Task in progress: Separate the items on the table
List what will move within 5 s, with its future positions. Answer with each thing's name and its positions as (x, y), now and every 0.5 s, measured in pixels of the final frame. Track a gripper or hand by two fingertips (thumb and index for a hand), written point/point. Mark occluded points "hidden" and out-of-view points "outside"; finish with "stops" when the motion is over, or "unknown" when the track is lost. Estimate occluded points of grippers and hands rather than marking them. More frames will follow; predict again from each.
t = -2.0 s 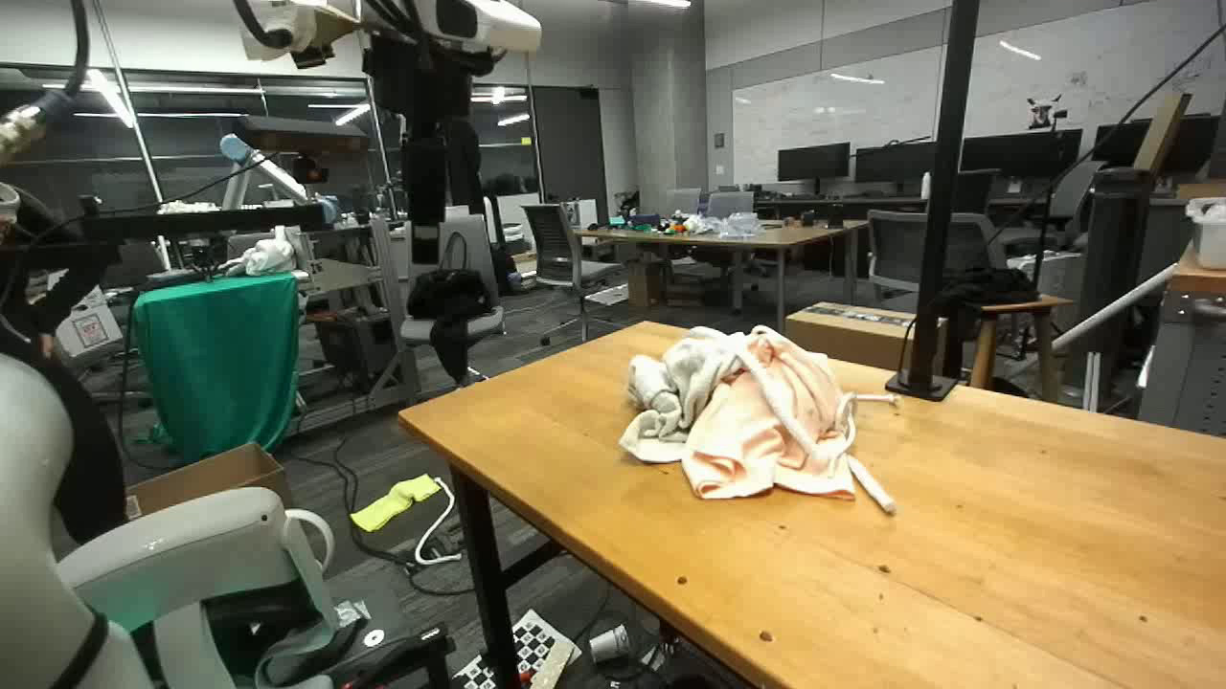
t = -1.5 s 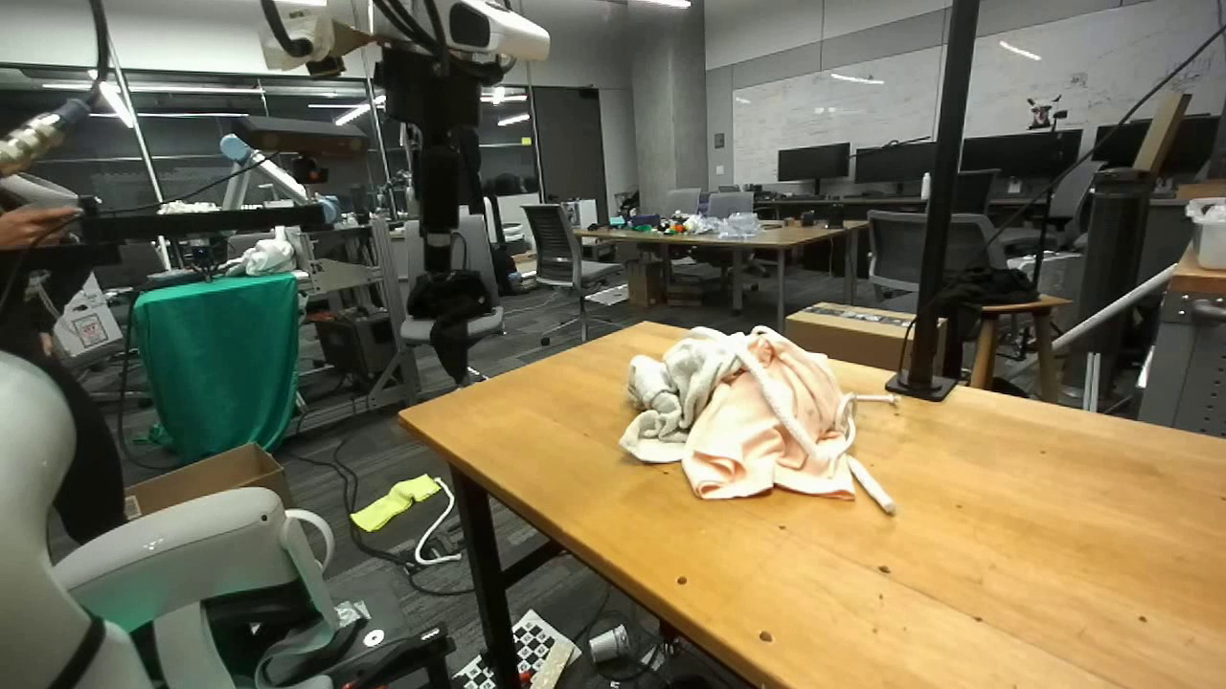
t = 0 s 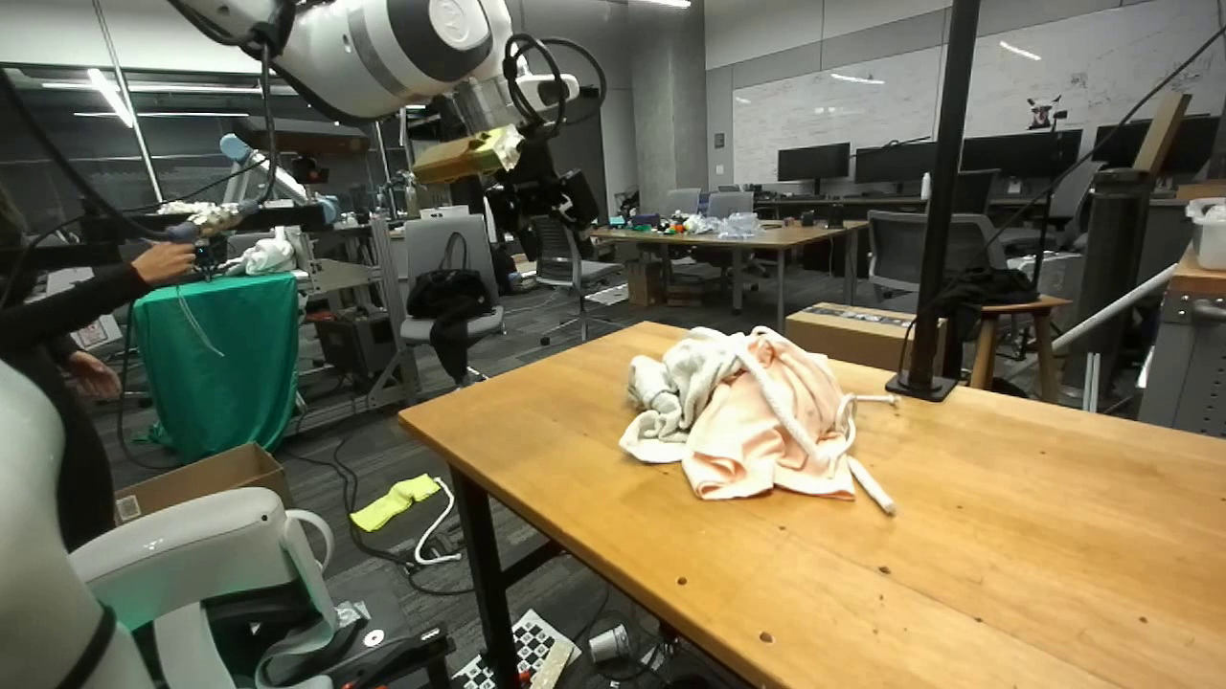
hand on the right: (186, 247)/(197, 255) (188, 268)/(206, 266) (189, 281)/(208, 275) (187, 281)/(201, 277) (194, 290)/(208, 286) (202, 299)/(216, 297) (201, 305)/(217, 305) (200, 317)/(214, 316) stops
hand on the left: (109, 373)/(115, 392) (102, 382)/(104, 403) (95, 390)/(94, 413) (87, 397)/(85, 420) (83, 404)/(80, 427) (85, 407)/(80, 430) (88, 409)/(80, 431) (91, 409)/(83, 430) stops
gripper: (588, 254)/(538, 257) (655, 259)/(603, 271) (704, 283)/(650, 294) (705, 306)/(645, 321) (703, 295)/(643, 317) (713, 292)/(657, 320) (733, 299)/(678, 330) (754, 300)/(699, 333) (773, 305)/(717, 340) (775, 309)/(720, 343) (764, 325)/(738, 341)

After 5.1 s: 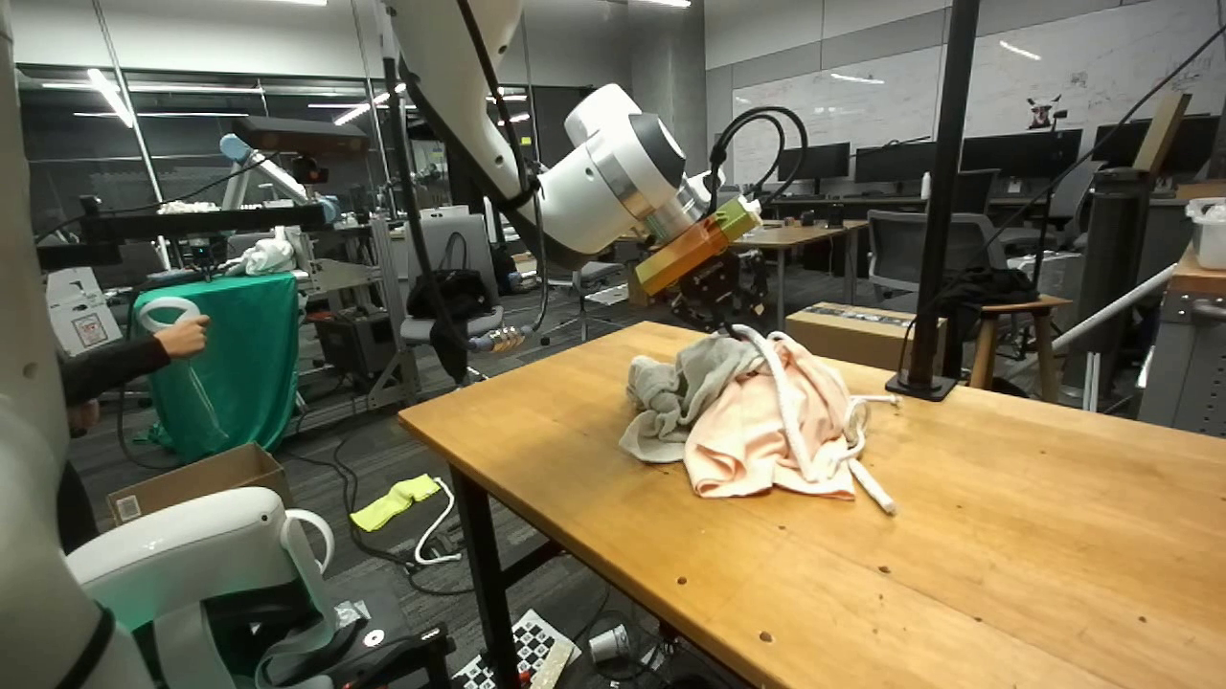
thick white rope: (793, 411) (792, 408) (782, 379) (762, 248) (742, 117) (795, 51) (876, 39) (1026, 91) hidden hidden hidden
hand on the right: (195, 318)/(209, 318) (192, 304)/(206, 304) (178, 245)/(193, 249) (117, 147)/(134, 156) (56, 49)/(75, 64) outside outside outside outside outside outside
hand on the left: (98, 406)/(90, 427) (102, 402)/(96, 425) (111, 396)/(107, 421) (122, 393)/(119, 417) (133, 389)/(131, 412) (138, 389)/(136, 411) (136, 389)/(134, 411) (128, 392)/(125, 415) outside outside outside
gripper: (763, 326)/(740, 340) (756, 330)/(749, 334) (760, 296)/(754, 300) (753, 179)/(747, 183) outside/(750, 6) outside outside outside outside outside outside

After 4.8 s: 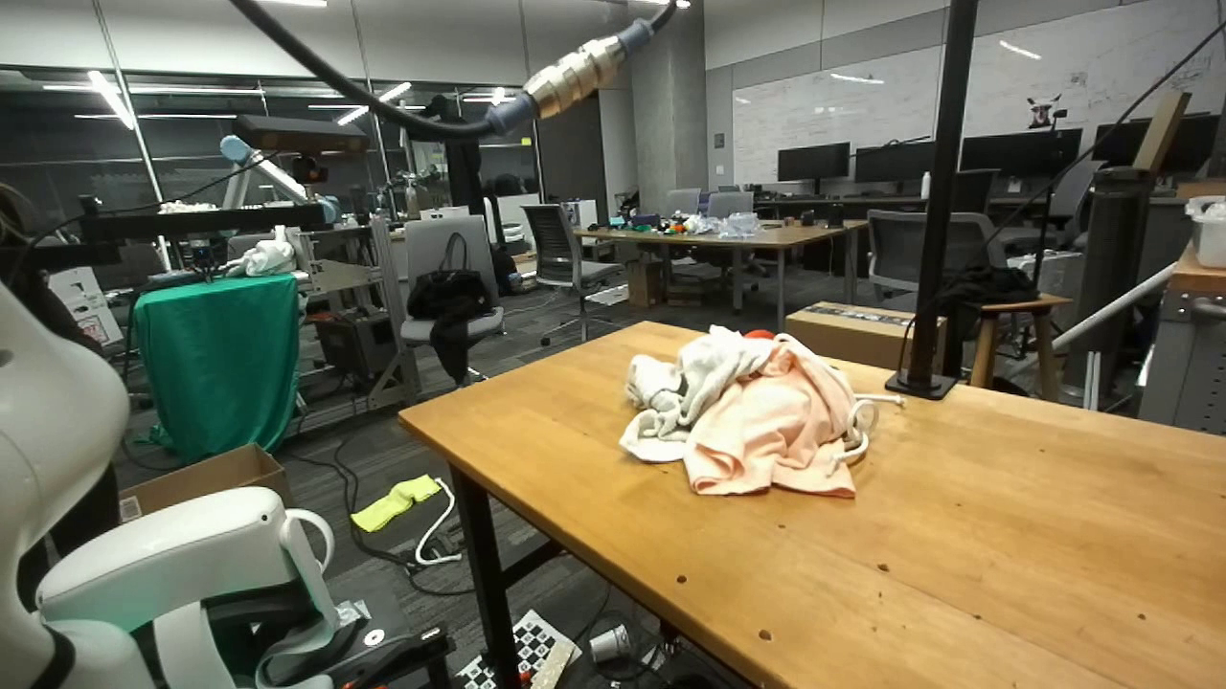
thick white rope: hidden (1222, 547) (1211, 566) stops
hand on the right: outside outside outside (48, 230)/(79, 230) (105, 264)/(140, 249) (150, 264)/(185, 260) (162, 280)/(194, 274) (172, 298)/(202, 290) (176, 312)/(205, 304) (177, 322)/(205, 315) (180, 326)/(208, 320)
gripper: outside outside outside (985, 72)/(906, 116) (784, 212)/(727, 227) (665, 279)/(611, 283) (624, 309)/(570, 310) (632, 320)/(582, 319) (639, 352)/(591, 354) (660, 363)/(614, 370) (675, 371)/(629, 380)

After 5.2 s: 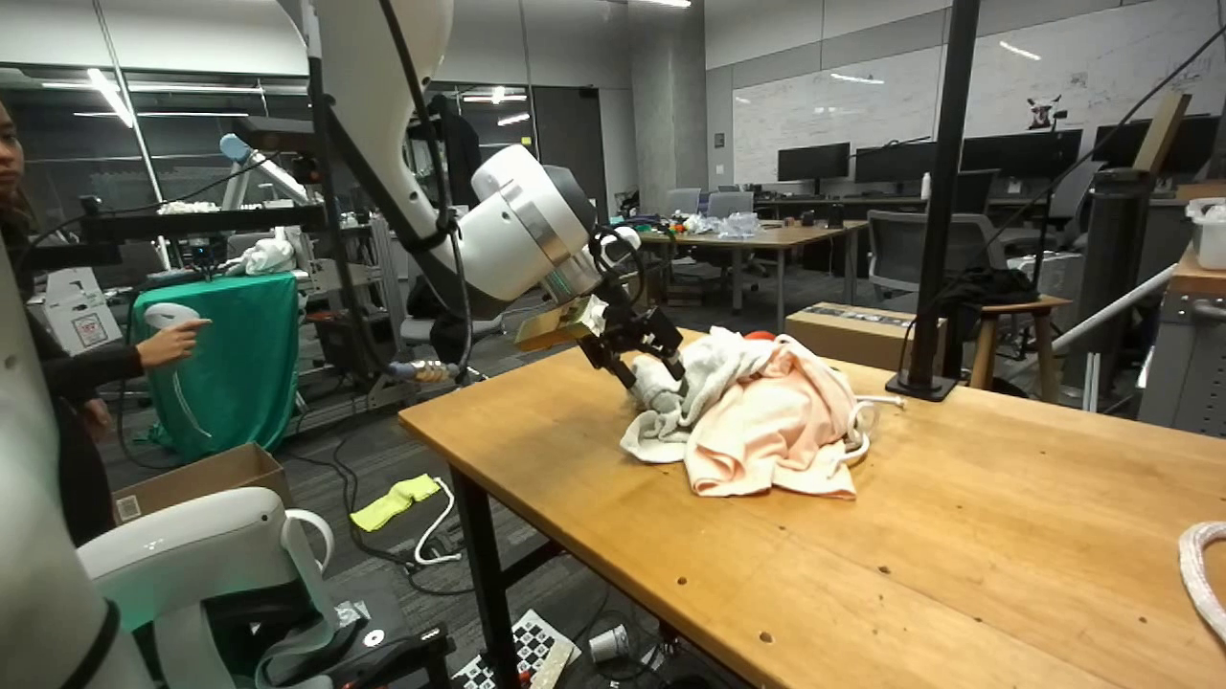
off-white towel: (688, 392) (688, 392) (688, 392) (681, 392) (668, 391) (651, 389) (596, 373) (537, 365) (491, 378) (483, 381) (483, 383)
hand on the right: (182, 327)/(209, 322) (186, 339)/(212, 332) (186, 346)/(201, 344) (174, 327)/(191, 327) (158, 296)/(177, 294) (145, 266)/(166, 264) (158, 265)/(180, 264) (173, 271)/(198, 271) (183, 280)/(208, 280) (190, 285)/(213, 283) (195, 287)/(218, 287)
gripper: (678, 373)/(632, 382) (691, 373)/(646, 381) (703, 386)/(660, 392) (697, 405)/(679, 407) (670, 410)/(665, 410) (631, 357)/(625, 355) (589, 314)/(583, 312) (538, 313)/(534, 310) (491, 332)/(488, 328) (485, 337)/(483, 333) (485, 341)/(484, 337)

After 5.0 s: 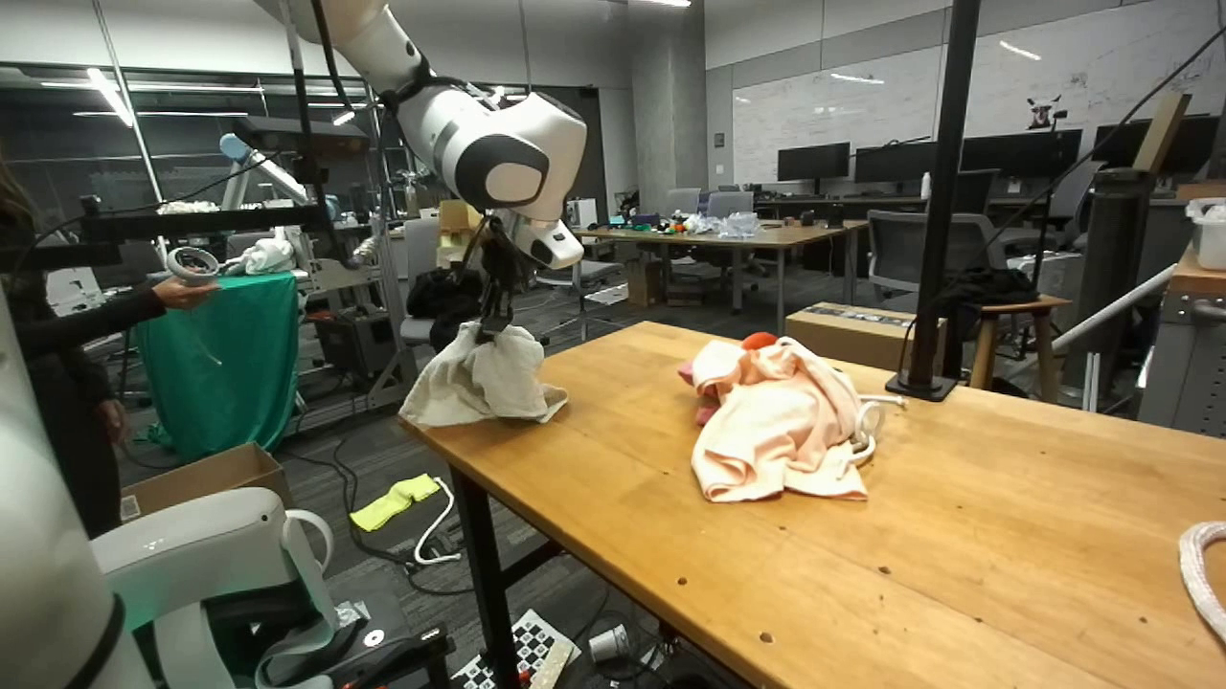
hand on the right: (195, 287)/(218, 287) (199, 276)/(228, 273) (205, 264)/(237, 259) (219, 257)/(251, 253) (241, 274)/(271, 268) (261, 303)/(290, 297) (262, 333)/(293, 327) (259, 350)/(290, 347) (253, 360)/(282, 358) (253, 358)/(274, 356) (253, 343)/(274, 341)
hand on the left: (125, 413)/(121, 438) (121, 414)/(118, 439) (119, 415)/(115, 440) (115, 416)/(111, 441) (107, 423)/(102, 448) (92, 434)/(88, 459) (85, 441)/(81, 464) stops
gripper: (485, 341)/(484, 337) (489, 348)/(487, 324) (539, 343)/(522, 318) (590, 312)/(559, 301) (639, 284)/(599, 282) (690, 287)/(646, 290) (745, 312)/(698, 317) (787, 328)/(737, 335) (795, 346)/(746, 352) (805, 358)/(763, 363) (791, 358)/(777, 360)

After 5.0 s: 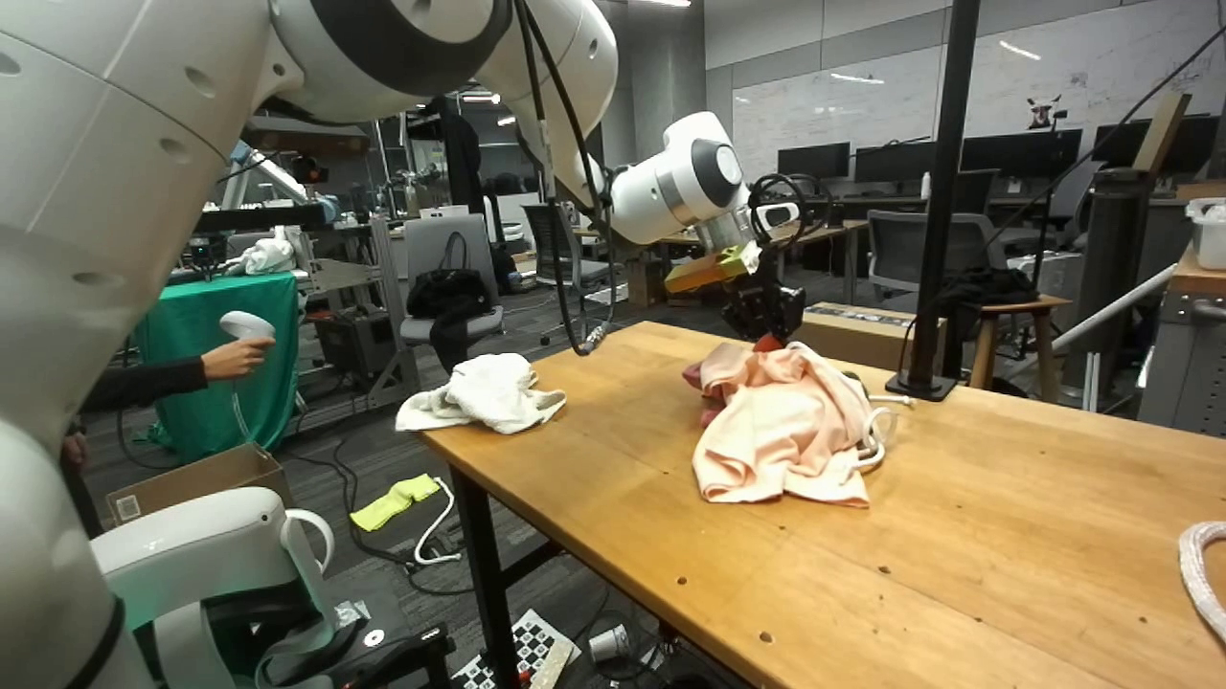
red plush radish with green leaves: (778, 358) (773, 347) (751, 323) (695, 306) (664, 307) (633, 308) (638, 318) (643, 334) (645, 347) stops
hand on the right: (253, 343)/(274, 341) (257, 311)/(276, 309) (267, 274)/(286, 275) (296, 251)/(315, 255) (309, 258)/(326, 260) (321, 265)/(337, 265) (325, 275)/(341, 273) (321, 269)/(341, 266) (295, 261)/(319, 257) (232, 273)/(261, 270) (186, 293)/(217, 289)
hand on the left: (84, 444)/(80, 467) (90, 441)/(86, 464) (114, 430)/(108, 453) (144, 415)/(138, 438) (145, 412)/(139, 435) (147, 408)/(140, 431) (147, 408)/(140, 431) (147, 408)/(140, 431) (147, 409)/(141, 432) (142, 414)/(138, 435) (132, 417)/(128, 438)
gripper: (791, 358)/(777, 360) (780, 341)/(772, 342) (746, 305)/(738, 307) (686, 285)/(679, 287) (639, 277)/(633, 279) (620, 280)/(615, 281) (631, 290)/(627, 289) (643, 298)/(629, 294) (650, 282)/(627, 278) (695, 255)/(671, 253) (761, 257)/(731, 259)

